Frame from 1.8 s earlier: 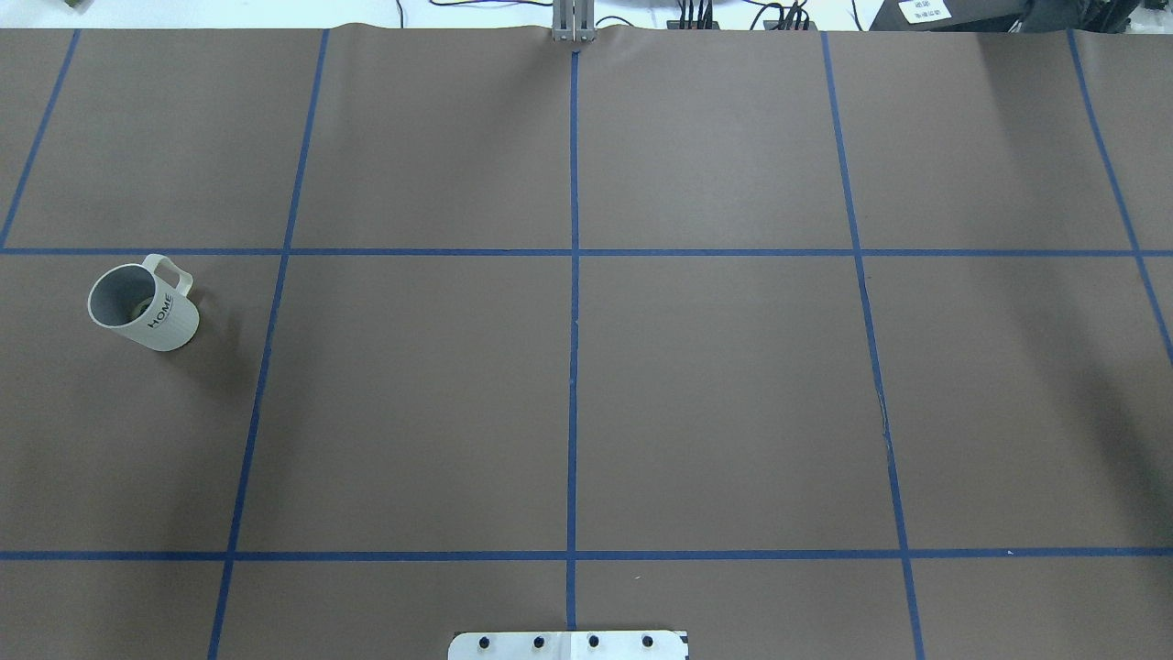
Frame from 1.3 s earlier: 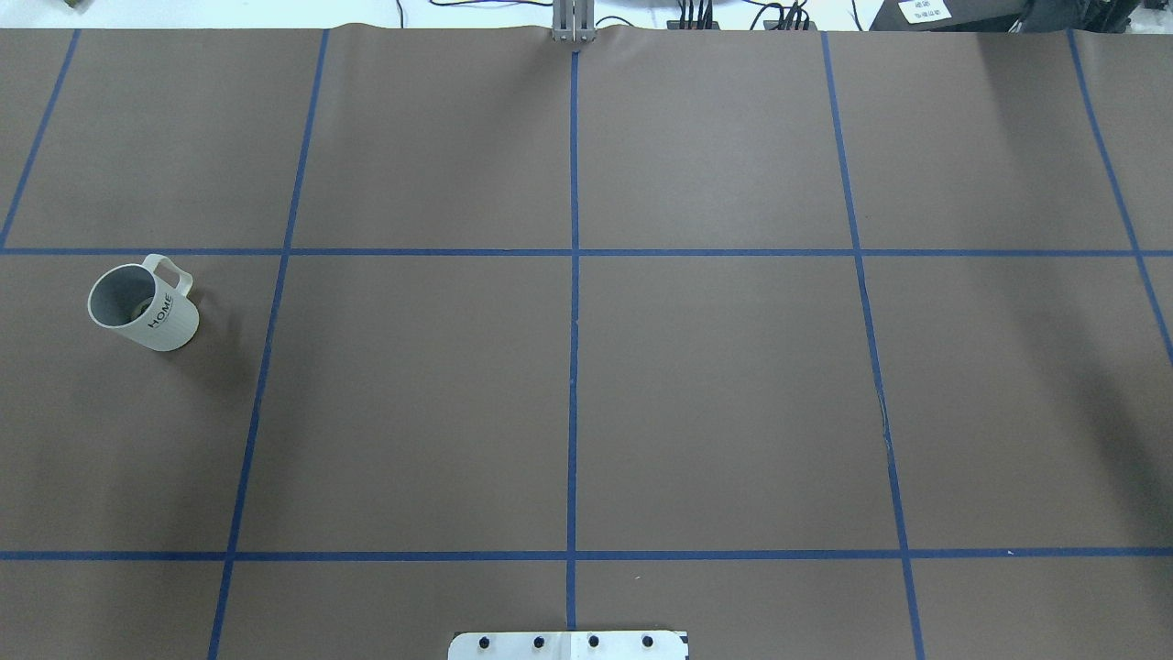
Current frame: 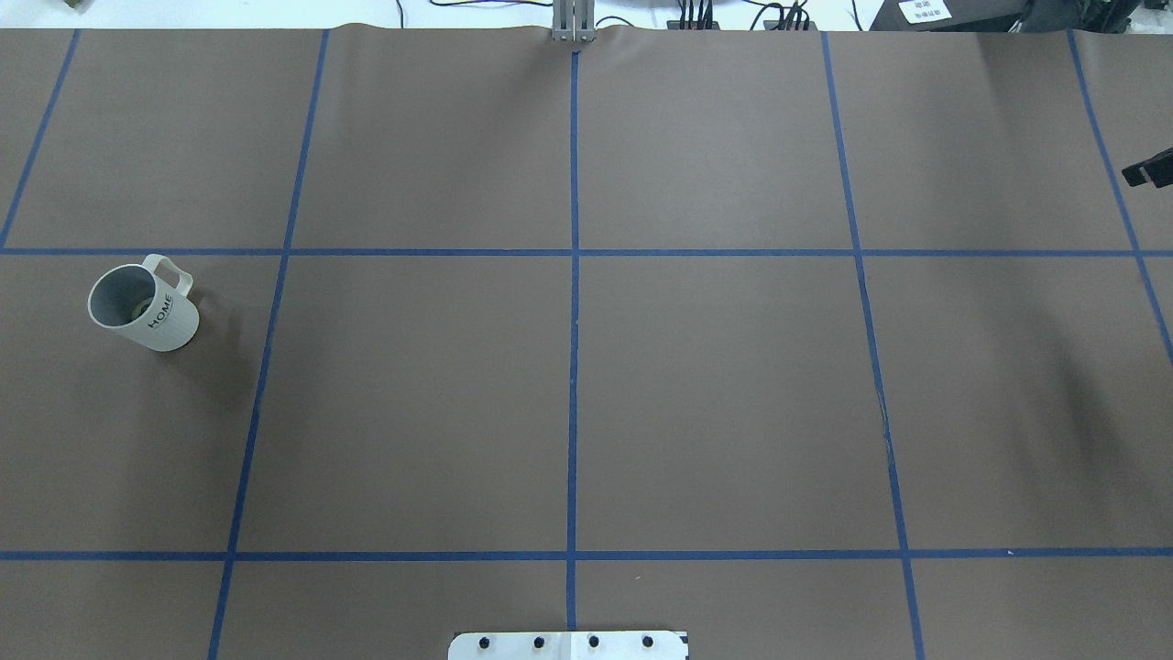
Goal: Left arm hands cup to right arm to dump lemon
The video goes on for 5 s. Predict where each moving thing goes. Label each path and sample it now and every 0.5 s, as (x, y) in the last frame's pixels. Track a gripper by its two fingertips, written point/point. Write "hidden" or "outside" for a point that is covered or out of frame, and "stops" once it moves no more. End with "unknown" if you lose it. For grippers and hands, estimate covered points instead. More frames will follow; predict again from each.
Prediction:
white HOME mug: (145, 306) (145, 306) (145, 306) (145, 306) (145, 306) (152, 304) (184, 262) (270, 184) (368, 108) (474, 92) (540, 100)
robot's left gripper: outside outside/(2, 203) (40, 239)/(101, 247) (61, 277)/(121, 284) (86, 299)/(117, 303) (111, 296)/(114, 296) (135, 262)/(137, 262) (227, 184)/(229, 183) (319, 130)/(321, 128) (431, 116)/(433, 114) (502, 123)/(504, 121)
robot's right gripper: (1127, 177)/outside (1027, 173)/(1080, 135) (985, 173)/(1037, 135) (981, 173)/(1033, 136) (981, 175)/(1033, 138) (978, 172)/(1029, 133) (944, 153)/(989, 109) (842, 149)/(895, 104) (701, 148)/(763, 96) (636, 154)/(704, 104) (613, 171)/(677, 117)

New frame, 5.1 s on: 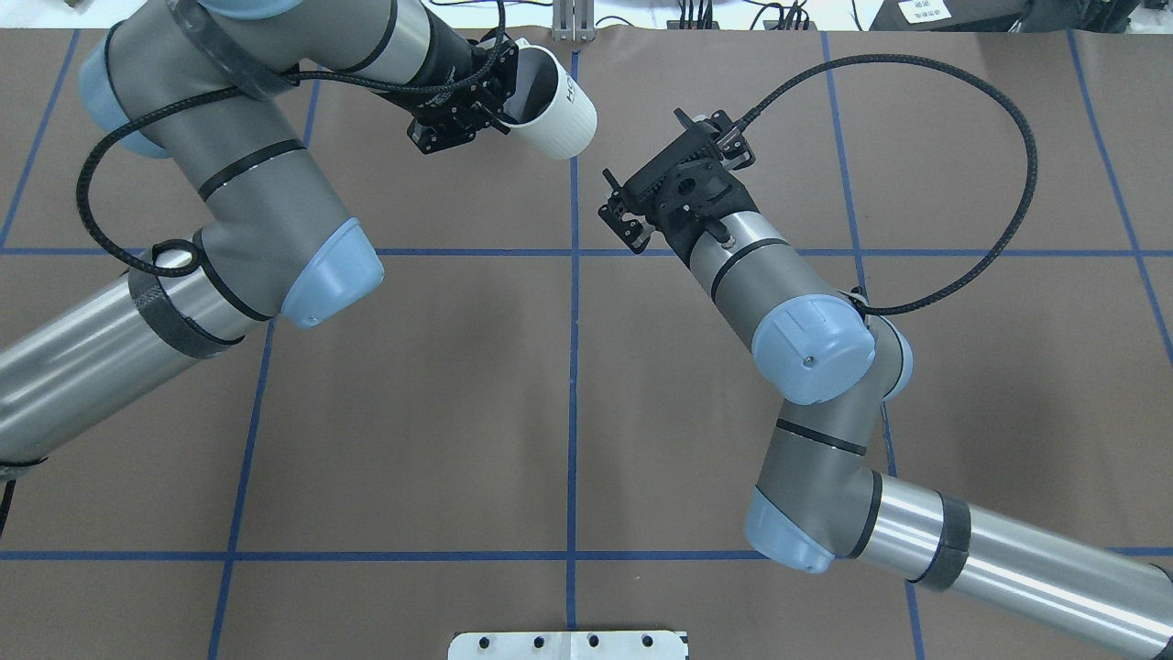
white HOME mug: (548, 101) (570, 110) (593, 133) (608, 144) (611, 152) (612, 154) (612, 156) (610, 158) (622, 137) (691, 88) (791, 69)
robot's left gripper: (505, 124)/(507, 122) (524, 130)/(526, 128) (545, 154)/(547, 152) (560, 168)/(562, 166) (568, 178)/(571, 176) (571, 184)/(574, 181) (571, 185)/(575, 182) (536, 191)/(585, 151) (438, 143)/(507, 89) (309, 129)/(376, 93) (160, 134)/(229, 127)
robot's right gripper: (609, 173)/(673, 118) (585, 185)/(649, 128) (584, 187)/(648, 130) (584, 191)/(648, 134) (585, 192)/(649, 136) (585, 192)/(649, 136) (586, 193)/(645, 141) (586, 192)/(644, 143) (590, 173)/(653, 125) (646, 123)/(718, 94) (743, 90)/(816, 75)

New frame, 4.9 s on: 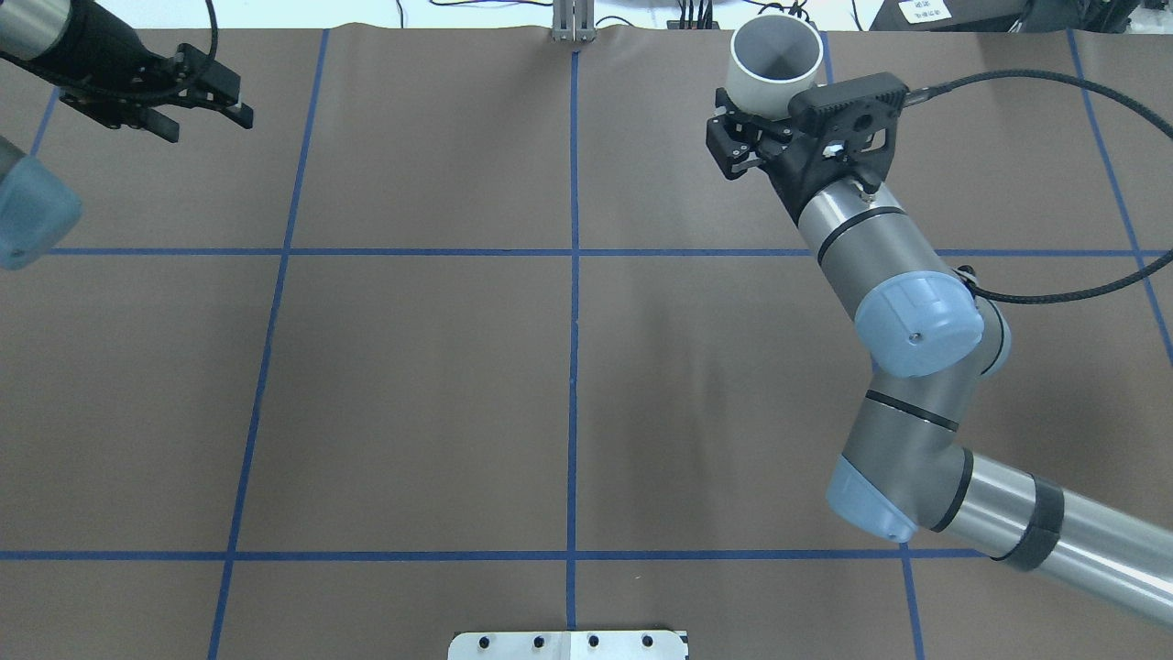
white HOME mug: (773, 68) (887, 76) hidden hidden hidden hidden hidden hidden hidden hidden hidden
robot's left gripper: (180, 134)/(248, 122) (82, 142)/(153, 149) (55, 153)/(125, 165) (7, 156)/(77, 175) stops
robot's right gripper: (726, 94)/(798, 77) (825, 97)/(899, 86) (967, 145)/(1036, 136) (1106, 186)/(1159, 183) outside outside outside outside outside outside outside

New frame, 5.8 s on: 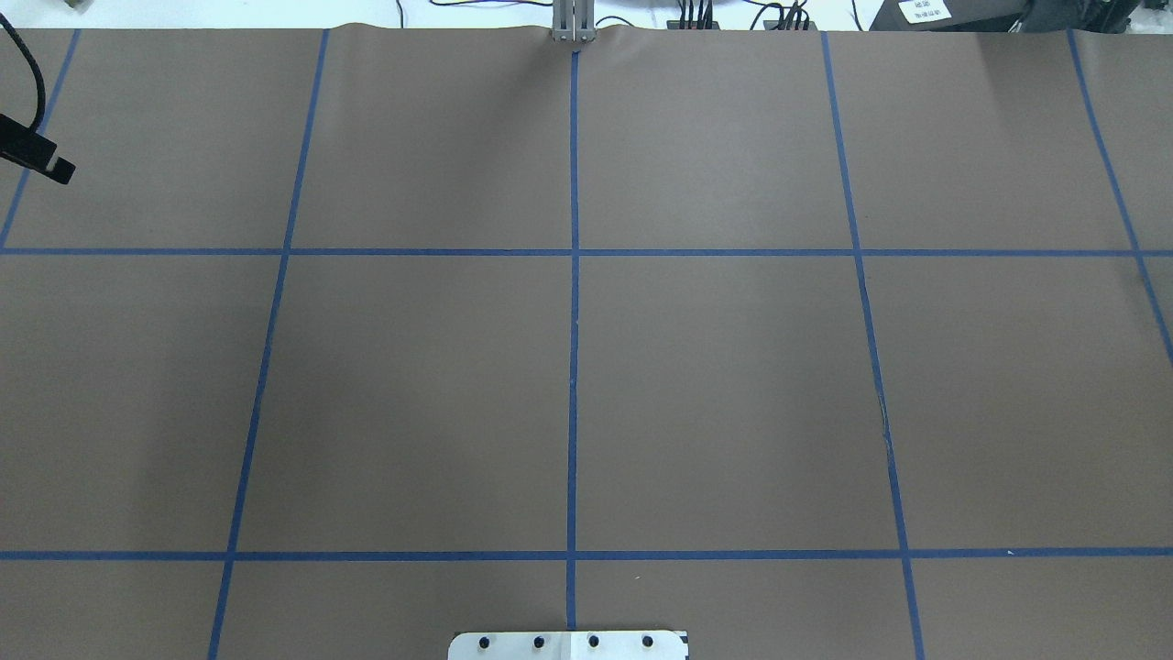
white HOME mug: hidden hidden hidden (1155, 161) (1081, 126) (963, 70) (841, 40) (721, 49) (644, 59) (606, 80) (584, 92)
robot's left gripper: outside/(68, 175) outside/(68, 178) (2, 156)/(71, 177) (9, 157)/(78, 176) (23, 151)/(92, 166) (71, 128)/(141, 126) (193, 102)/(267, 76) (287, 103)/(364, 62) (400, 107)/(473, 62) (438, 100)/(507, 51) (462, 108)/(531, 61)
robot's right gripper: outside outside outside outside (1051, 113)/(1103, 97) (920, 71)/(979, 43) (785, 77)/(844, 41) (679, 84)/(739, 46) (613, 96)/(674, 58) (585, 118)/(645, 80) (566, 130)/(625, 91)

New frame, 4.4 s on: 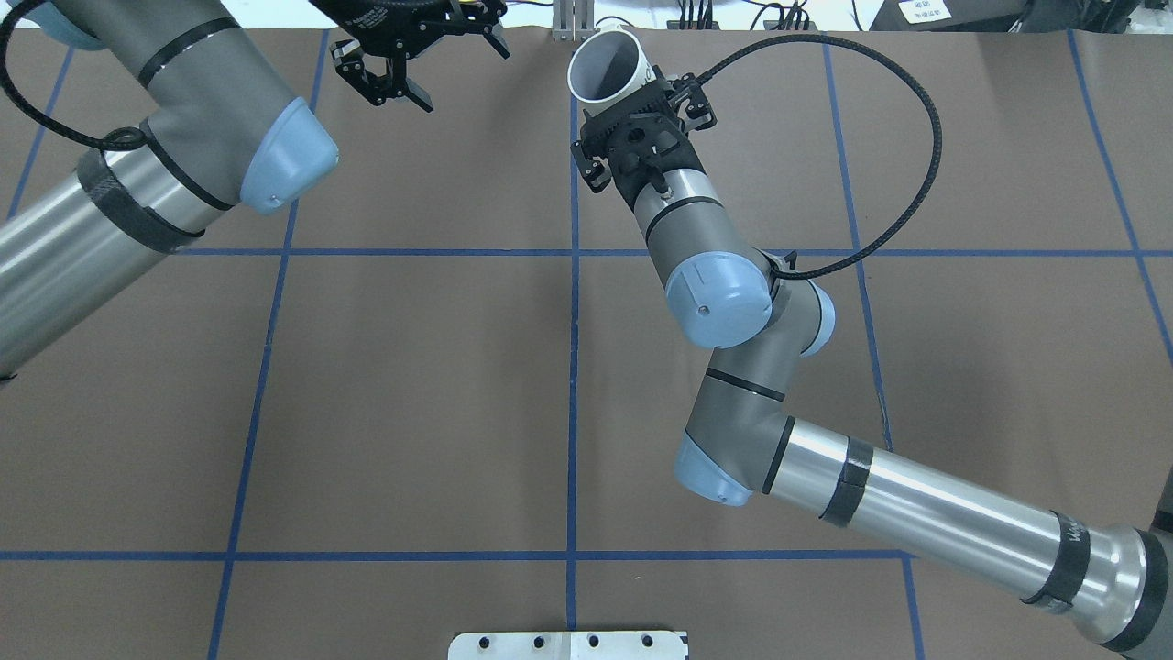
white HOME mug: (612, 75) (590, 91) (573, 93) (568, 92) (568, 92) (570, 94) (571, 97) (572, 101) stops
robot's left gripper: (433, 102)/(502, 54) (456, 105)/(525, 57) (481, 120)/(542, 80) (507, 134)/(556, 103) (519, 132)/(549, 114) (524, 130)/(546, 117) (526, 129)/(545, 117) (532, 125)/(535, 124) stops
robot's right gripper: (590, 112)/(651, 75) (571, 128)/(630, 89) (554, 130)/(613, 90) (550, 129)/(609, 89) (551, 129)/(611, 90) (552, 131)/(612, 91) (550, 133)/(610, 93) (553, 139)/(617, 98) (551, 158)/(620, 116) (553, 217)/(625, 175) (564, 243)/(647, 198)

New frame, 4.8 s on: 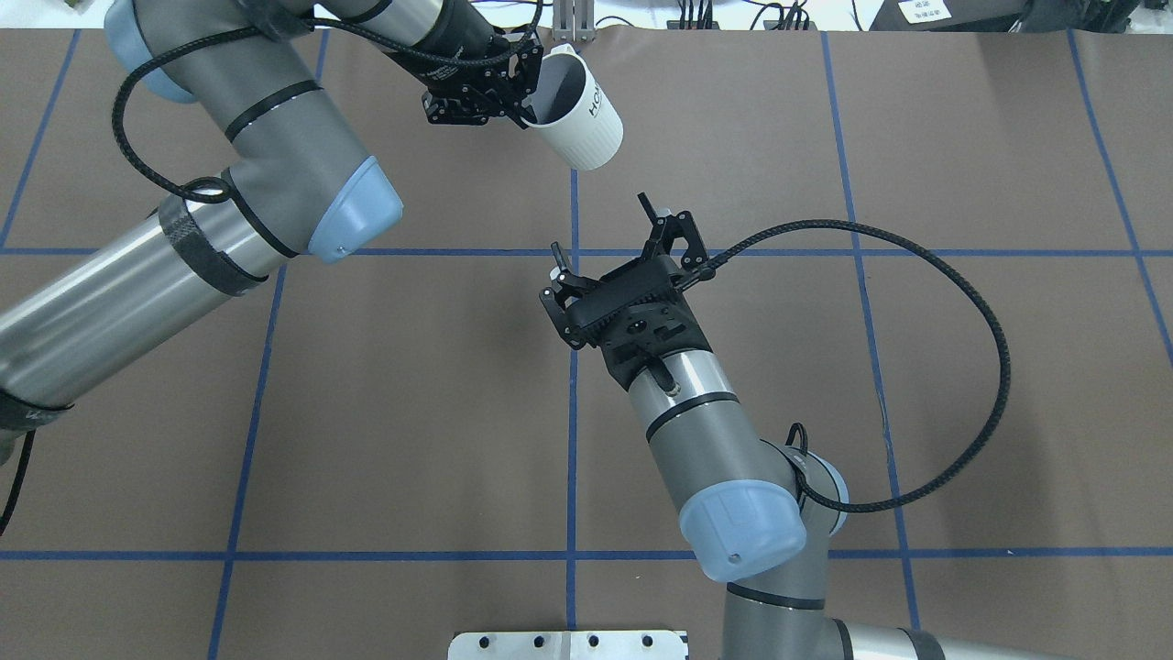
white HOME mug: (572, 108) (571, 107) (567, 106) (543, 101) (487, 101) (423, 114) (313, 163) (181, 237) (130, 280) (111, 303) (103, 314)
robot's left gripper: (526, 120)/(529, 118) (525, 119)/(528, 117) (521, 118)/(524, 117) (510, 110)/(512, 108) (444, 110)/(447, 109) (359, 125)/(362, 124) (244, 164)/(247, 163) (133, 231)/(135, 231) (73, 283)/(75, 284) (60, 295)/(65, 296) (51, 290)/(72, 294)
robot's right gripper: (560, 244)/(639, 199) (578, 221)/(664, 180) (613, 168)/(699, 133) (675, 98)/(759, 67) (750, 68)/(833, 42) (827, 67)/(907, 45) (919, 72)/(995, 55) (1024, 70)/(1099, 57) (1106, 59)/outside (1126, 65)/outside (1132, 72)/outside

